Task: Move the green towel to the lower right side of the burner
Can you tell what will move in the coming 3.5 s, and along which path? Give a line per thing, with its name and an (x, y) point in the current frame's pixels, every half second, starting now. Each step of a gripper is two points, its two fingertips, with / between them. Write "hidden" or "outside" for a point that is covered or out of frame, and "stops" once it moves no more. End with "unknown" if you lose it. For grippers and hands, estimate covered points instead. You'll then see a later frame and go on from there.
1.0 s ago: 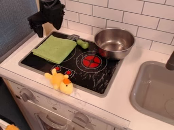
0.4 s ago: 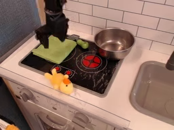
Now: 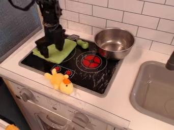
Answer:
green towel: (55, 49) (56, 47) (65, 50) (75, 55) (92, 66) (108, 75) (111, 79) (111, 82)
green-handled spatula: (79, 41) (79, 41) (88, 45) (93, 48) hidden hidden hidden (131, 66)
steel bowl: (114, 43) (114, 43) (114, 43) (115, 43) (124, 46) (134, 49) stops
black robot gripper: (46, 58)/(60, 50) (48, 56)/(61, 48) (58, 58)/(71, 51) (70, 65)/(83, 56) (89, 77)/(102, 68) (105, 89)/(119, 79) (107, 95)/(124, 85) (101, 94)/(117, 83)

